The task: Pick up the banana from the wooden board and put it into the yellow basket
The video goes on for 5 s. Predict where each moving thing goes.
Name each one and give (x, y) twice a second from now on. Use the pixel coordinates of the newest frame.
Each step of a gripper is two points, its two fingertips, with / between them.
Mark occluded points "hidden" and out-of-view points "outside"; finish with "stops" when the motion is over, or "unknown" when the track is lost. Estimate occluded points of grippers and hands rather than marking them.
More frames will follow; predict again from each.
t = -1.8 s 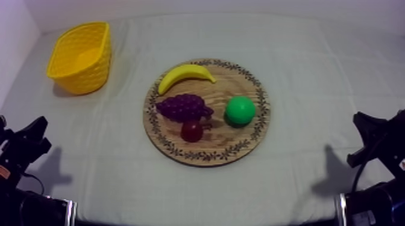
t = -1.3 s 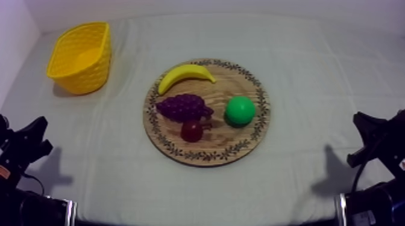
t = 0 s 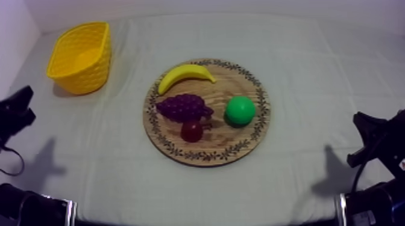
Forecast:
robot's left gripper: (31, 90)/(31, 90) (24, 8)/(24, 8) outside outside (157, 34)/(157, 34) (165, 57)/(167, 63) (160, 53)/(175, 74) (169, 61)/(186, 78) (171, 65)/(189, 79) (175, 72)/(189, 82) (179, 72)/(190, 79)

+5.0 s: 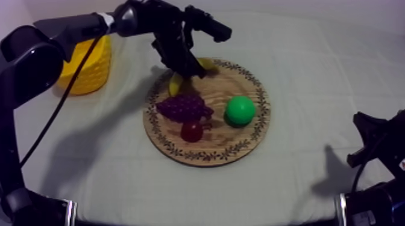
yellow banana: (189, 71) (147, 21) (97, 9) (72, 36) (74, 53) (79, 56) (85, 59) stops
robot's left gripper: (179, 72)/(190, 79) (153, 16)/(166, 22) (85, 0)/(98, 2) (67, 45)/(78, 45) (73, 59)/(84, 59) (72, 60)/(86, 61) (76, 49)/(86, 50) (69, 46)/(70, 46) (49, 97)/(49, 97) (45, 128)/(46, 128) (46, 126)/(46, 126)

